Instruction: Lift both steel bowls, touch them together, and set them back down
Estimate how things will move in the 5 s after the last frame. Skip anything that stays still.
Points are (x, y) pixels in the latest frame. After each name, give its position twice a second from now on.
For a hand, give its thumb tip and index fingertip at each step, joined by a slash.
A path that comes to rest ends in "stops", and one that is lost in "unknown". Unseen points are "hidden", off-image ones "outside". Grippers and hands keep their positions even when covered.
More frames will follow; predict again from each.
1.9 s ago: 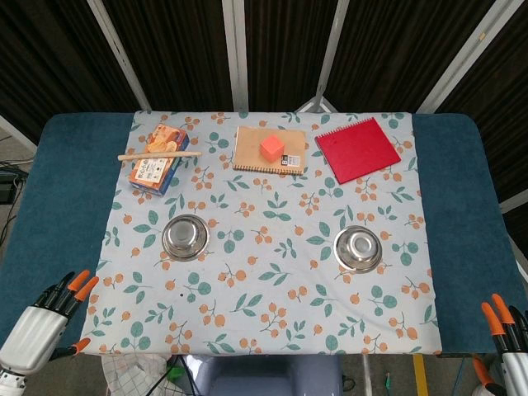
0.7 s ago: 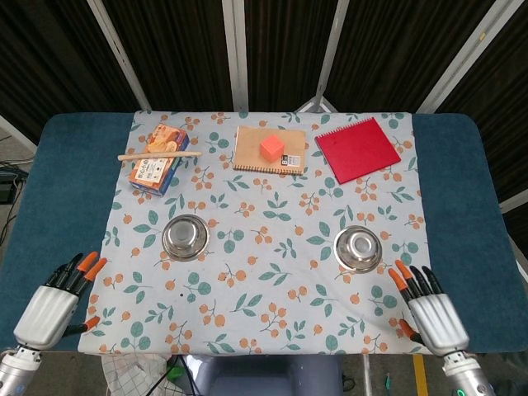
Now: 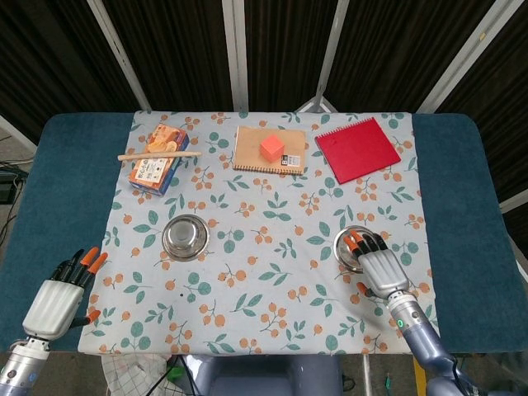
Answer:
steel bowl: (186, 238) (186, 238) (186, 238) (186, 238) (186, 238) (186, 238) (186, 238) (186, 238) (187, 237) (193, 234) (204, 234)
steel bowl: (358, 249) (358, 249) (358, 249) (358, 248) (362, 247) (373, 247) (393, 246) (408, 243) (411, 243) (414, 242) (418, 236)
left robot hand: (100, 312)/(106, 253) (101, 308)/(106, 249) (99, 307)/(105, 249) (99, 307)/(105, 249) (113, 306)/(123, 250) (145, 292)/(162, 238) (168, 269)/(186, 216) (181, 258)/(199, 208) (185, 257)/(200, 214) (190, 256)/(203, 216) (199, 257)/(215, 213)
right robot hand: (358, 284)/(345, 238) (362, 271)/(349, 227) (360, 270)/(347, 226) (359, 268)/(347, 226) (362, 267)/(351, 225) (374, 267)/(364, 224) (394, 267)/(385, 222) (408, 265)/(401, 219) (411, 264)/(404, 218) (414, 264)/(408, 217) (417, 258)/(414, 210)

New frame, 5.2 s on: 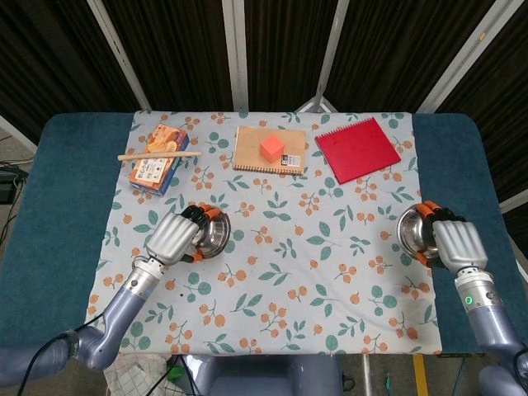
steel bowl: (208, 234) (209, 239) (213, 246) (234, 249) (253, 253) (277, 268) (285, 267) (289, 270) (280, 266) (277, 267) (285, 265)
steel bowl: (419, 233) (389, 233) (362, 224) (341, 240) (328, 251) (316, 255) (309, 271) (309, 275) (326, 266) (323, 266) (302, 274)
left robot hand: (202, 257)/(220, 212) (202, 264)/(220, 218) (206, 272)/(224, 230) (222, 274)/(243, 235) (238, 277)/(262, 241) (261, 291)/(288, 256) (266, 289)/(296, 258) (271, 291)/(301, 259) (260, 287)/(293, 257) (255, 287)/(289, 259) (268, 283)/(299, 254)
right robot hand: (417, 255)/(417, 206) (383, 250)/(390, 205) (362, 238)/(365, 200) (346, 252)/(343, 213) (332, 265)/(325, 224) (319, 267)/(312, 226) (311, 284)/(306, 241) (309, 289)/(308, 243) (330, 279)/(328, 235) (329, 281)/(327, 237) (307, 287)/(307, 244)

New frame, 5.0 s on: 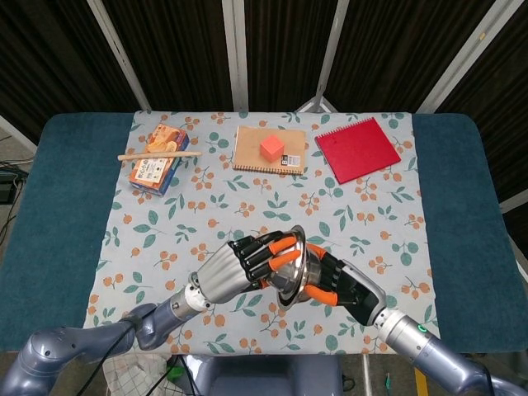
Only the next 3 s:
steel bowl: (286, 265) (282, 285) (259, 270) (224, 247) (222, 257) (221, 261) (225, 262)
steel bowl: (300, 275) (314, 266) (356, 247) (389, 239) (380, 263) (371, 271) (356, 290)
left robot hand: (269, 282)/(300, 253) (262, 303)/(299, 279) (239, 289)/(274, 260) (213, 269)/(239, 229) (210, 276)/(238, 238) (213, 282)/(238, 236) (224, 291)/(238, 236)
right robot hand: (305, 288)/(305, 244) (318, 285)/(317, 238) (357, 263)/(357, 217) (384, 261)/(389, 213) (380, 283)/(376, 239) (370, 293)/(368, 245) (360, 306)/(356, 256)

